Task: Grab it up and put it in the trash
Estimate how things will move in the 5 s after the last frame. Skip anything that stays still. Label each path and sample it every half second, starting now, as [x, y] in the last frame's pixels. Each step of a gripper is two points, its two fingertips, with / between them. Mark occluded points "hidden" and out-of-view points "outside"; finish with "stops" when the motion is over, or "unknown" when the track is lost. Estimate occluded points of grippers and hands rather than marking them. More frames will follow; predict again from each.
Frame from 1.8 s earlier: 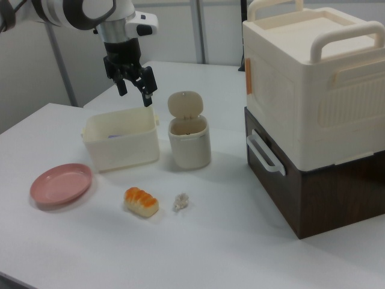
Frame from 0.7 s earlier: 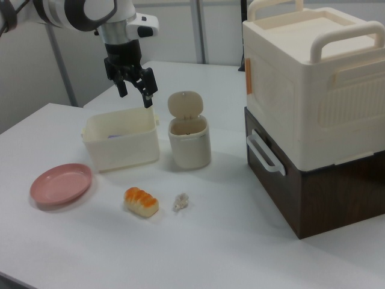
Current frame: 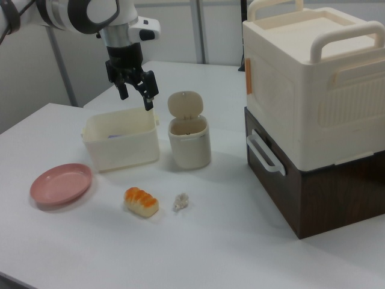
gripper: [149, 109]/[127, 99] [150, 110]/[127, 100] [148, 109]/[125, 100] [148, 110]/[125, 101] [164, 119]/[140, 112] [187, 137]/[164, 134] [201, 160]/[181, 160] [196, 181]/[177, 183] [191, 192]/[175, 194] [190, 196]/[175, 197] [185, 202]/[179, 203]

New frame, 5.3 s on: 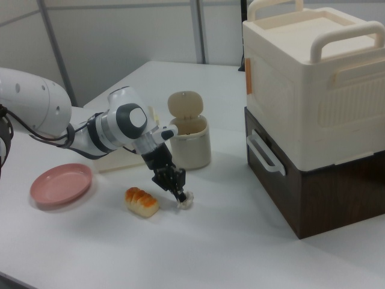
crumpled white paper ball: [185, 200] [186, 171] [186, 141] [187, 119] [188, 119] [189, 119] hidden hidden hidden hidden hidden
gripper: [184, 200]/[183, 200] [184, 159]/[182, 159] [179, 114]/[177, 114] [186, 120]/[185, 119] [187, 118]/[186, 117] [187, 123]/[185, 121] [190, 123]/[180, 116] [188, 125]/[174, 121] [187, 113]/[163, 109] [184, 111]/[159, 105] [183, 104]/[158, 96]

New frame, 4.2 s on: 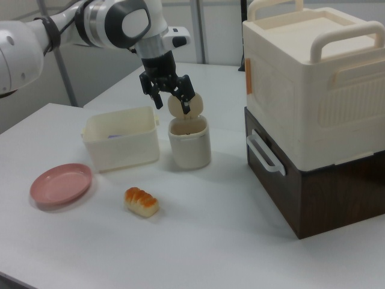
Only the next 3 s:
gripper: [187, 112]/[162, 108] [185, 107]/[160, 100] [178, 100]/[153, 93] [165, 95]/[142, 87] [160, 99]/[136, 90] [156, 99]/[133, 91] [153, 101]/[129, 93]

